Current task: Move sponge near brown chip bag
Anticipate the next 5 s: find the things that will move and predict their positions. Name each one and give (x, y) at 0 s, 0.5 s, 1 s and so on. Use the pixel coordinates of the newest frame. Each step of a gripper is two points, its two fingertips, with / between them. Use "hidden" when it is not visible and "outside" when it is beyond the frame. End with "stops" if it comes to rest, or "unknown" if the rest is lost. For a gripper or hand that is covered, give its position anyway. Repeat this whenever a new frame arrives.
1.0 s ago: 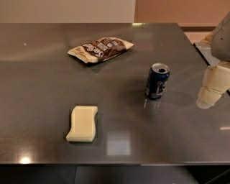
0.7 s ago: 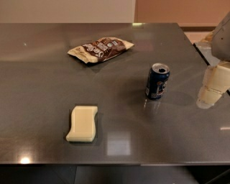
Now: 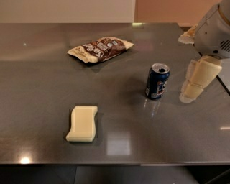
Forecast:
yellow sponge: (83, 124) (83, 124) (83, 124) (83, 124) (83, 124) (83, 124) (83, 124) (83, 125) (83, 126) (79, 125) (79, 112)
robot gripper: (185, 100)/(180, 40) (161, 98)/(155, 40) (139, 100)/(132, 45) (126, 112)/(116, 58) (117, 124)/(105, 71) (112, 132)/(99, 79) (105, 140)/(92, 88) (96, 147)/(84, 97) (87, 147)/(78, 106) (83, 140)/(76, 106) (83, 125)/(78, 96)

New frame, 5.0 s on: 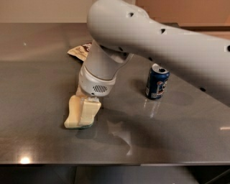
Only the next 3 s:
yellow sponge: (79, 112) (87, 90) (94, 71) (97, 63) (100, 59) (107, 60) (119, 69)
robot gripper: (83, 125)/(78, 96) (89, 101)/(86, 75) (96, 81)/(96, 59) (99, 73)/(98, 52) (102, 69)/(101, 48) (104, 67)/(104, 45) (105, 70)/(106, 40)

